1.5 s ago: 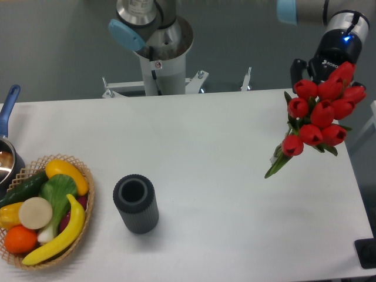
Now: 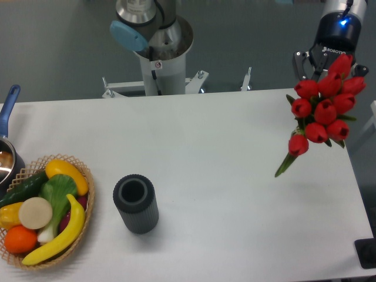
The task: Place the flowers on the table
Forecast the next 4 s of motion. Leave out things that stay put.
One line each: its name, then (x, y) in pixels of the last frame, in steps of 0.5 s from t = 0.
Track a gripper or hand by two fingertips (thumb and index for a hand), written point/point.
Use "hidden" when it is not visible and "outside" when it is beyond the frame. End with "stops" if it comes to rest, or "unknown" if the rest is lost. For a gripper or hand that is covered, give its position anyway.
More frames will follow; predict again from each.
red tulip bouquet: (323, 113) (327, 126) (305, 144) (283, 162) (261, 181) (255, 193) (271, 202) (286, 203) (286, 203)
dark ribbed cylindrical vase: (136, 204) (136, 204) (132, 203) (128, 203) (125, 203) stops
human hand: outside outside outside (120, 239)/(147, 221) (121, 262)/(141, 239) outside outside outside outside
gripper: (325, 109)/(306, 105) (333, 117)/(316, 115) (327, 125)/(311, 123) (302, 147)/(288, 144) (275, 169)/(263, 164) (262, 181)/(249, 174) (285, 169)/(254, 156) (324, 139)/(287, 131) (337, 111)/(303, 99)

